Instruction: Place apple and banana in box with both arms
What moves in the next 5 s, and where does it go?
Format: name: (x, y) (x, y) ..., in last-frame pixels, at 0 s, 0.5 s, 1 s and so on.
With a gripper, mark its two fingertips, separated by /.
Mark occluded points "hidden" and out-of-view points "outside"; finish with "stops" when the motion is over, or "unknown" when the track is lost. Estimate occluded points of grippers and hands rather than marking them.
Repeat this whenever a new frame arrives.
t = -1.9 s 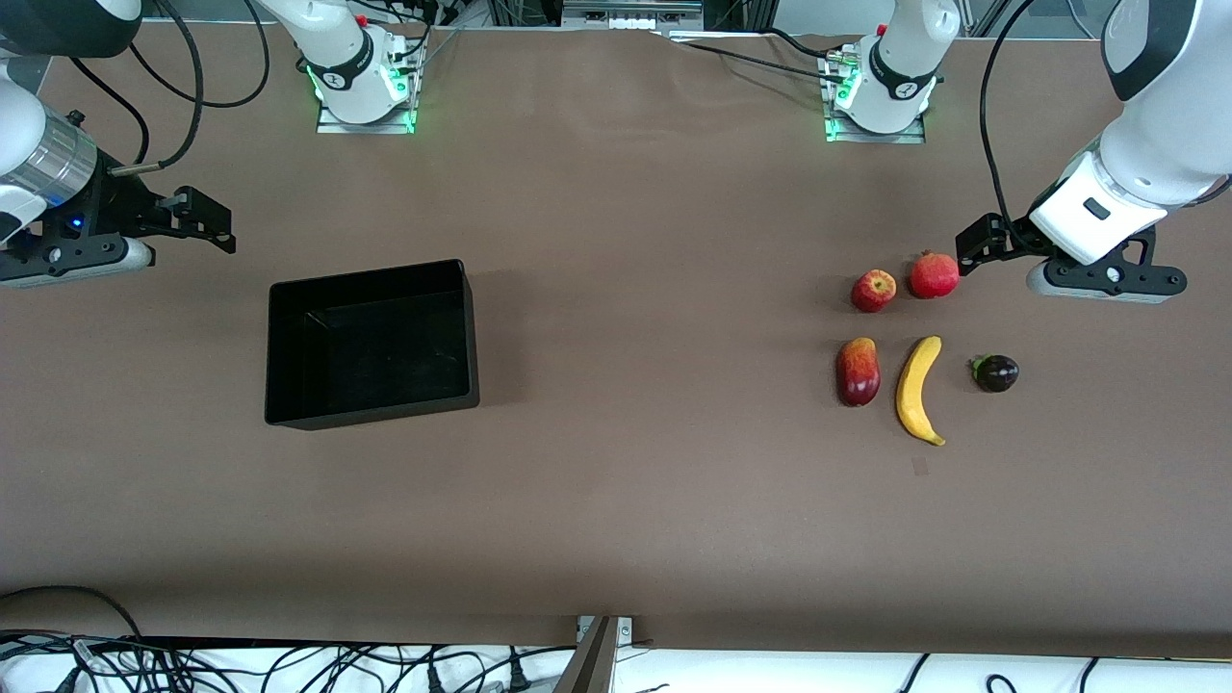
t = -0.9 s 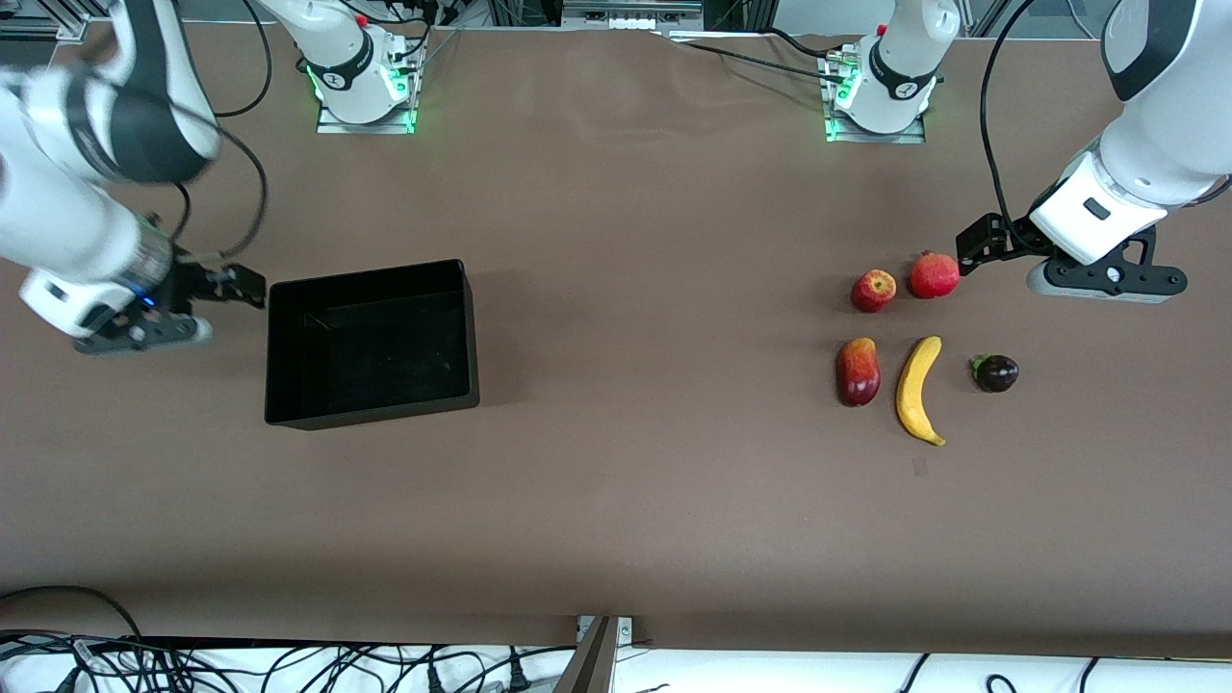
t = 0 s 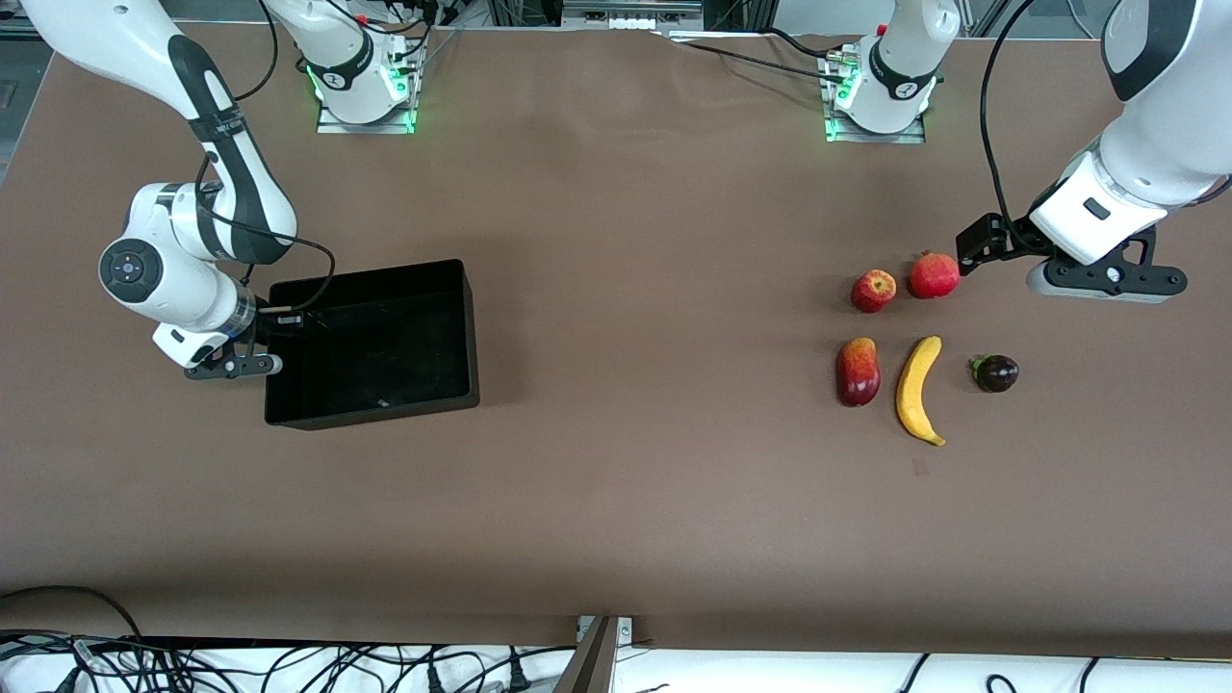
black box: (372, 345) (368, 346) (402, 352) (533, 343) (671, 334) (715, 331) stops
robot's left gripper: (964, 269)/(1037, 274) (964, 269)/(1037, 274) (963, 265)/(1036, 271) (960, 259)/(1032, 264) (949, 262)/(1019, 268) (906, 290)/(967, 296) (866, 294)/(918, 305) (845, 284)/(894, 296) (848, 284)/(885, 294) (856, 294)/(892, 303) (810, 291)/(852, 298)
robot's right gripper: (265, 339)/(309, 336) (284, 336)/(288, 336) (302, 346)/(304, 345) (417, 345)/(419, 344) (575, 314)/(577, 314) (626, 306)/(628, 305) (623, 314)/(625, 313) (606, 328)/(638, 326) (499, 345)/(559, 349) (321, 303)/(388, 306) (172, 251)/(241, 250)

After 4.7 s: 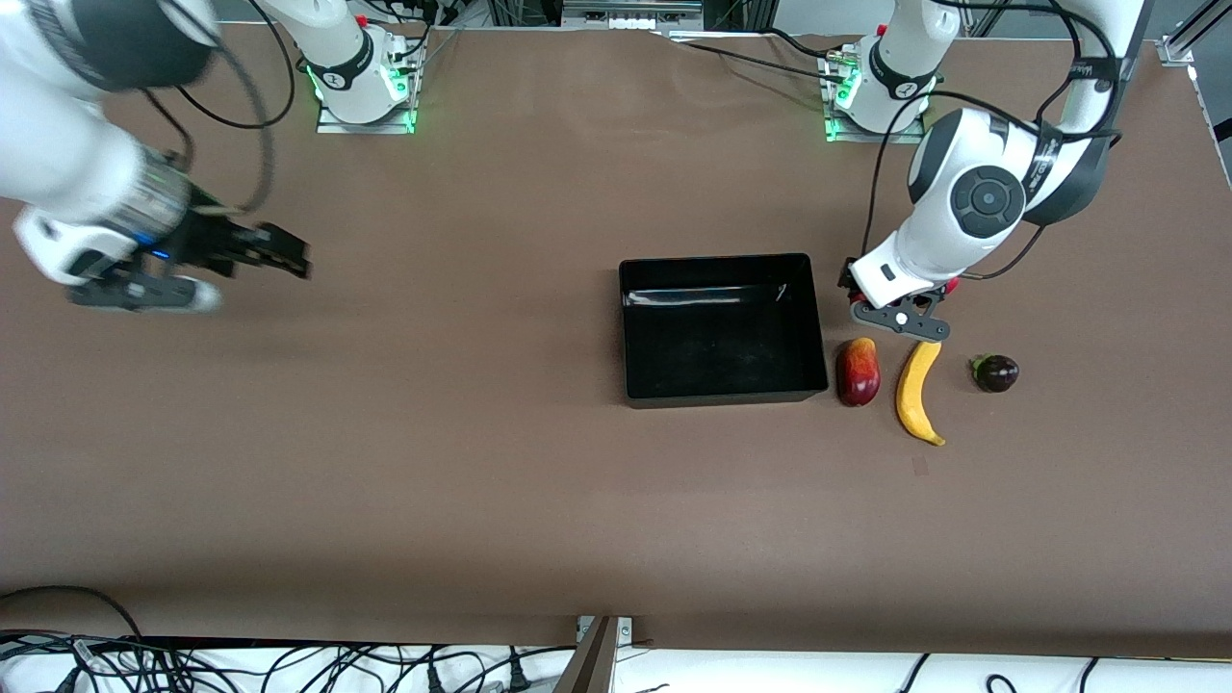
yellow banana: (918, 391) (918, 391) (918, 391) (918, 391) (918, 391) (918, 391) (918, 391) (919, 394) (898, 392) (808, 360) (700, 329)
robot's left gripper: (852, 293)/(892, 303) (765, 294)/(805, 301) (733, 297)/(768, 302) (734, 304)/(785, 310) (865, 347)/(921, 364) (908, 374)/(958, 395) (898, 373)/(938, 392) (898, 373)/(922, 385) (896, 385)/(914, 394) (771, 330)/(792, 336) (664, 316)/(683, 318)
robot's right gripper: (237, 271)/(305, 272) (160, 235)/(229, 233) (151, 226)/(222, 224) (141, 230)/(215, 228) (142, 244)/(217, 242) stops

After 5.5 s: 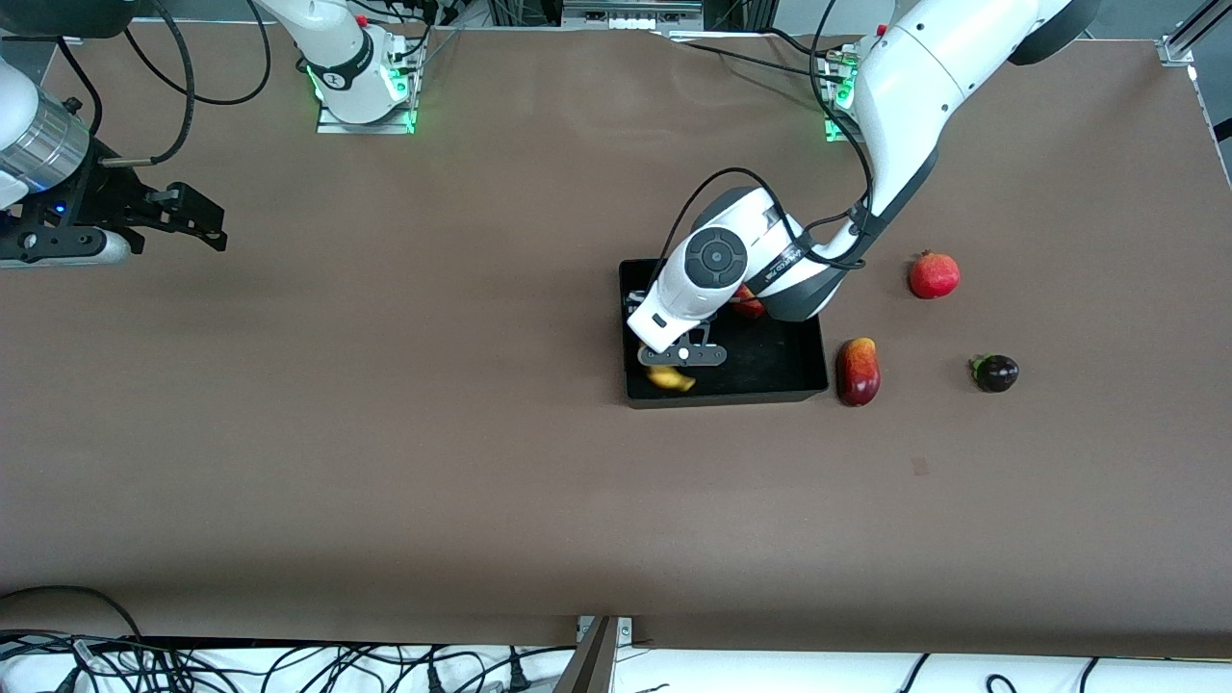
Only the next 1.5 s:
robot's left gripper: (644, 323)/(676, 323) (676, 330)/(732, 326) (852, 299)/(924, 302) (958, 278)/(1037, 287)

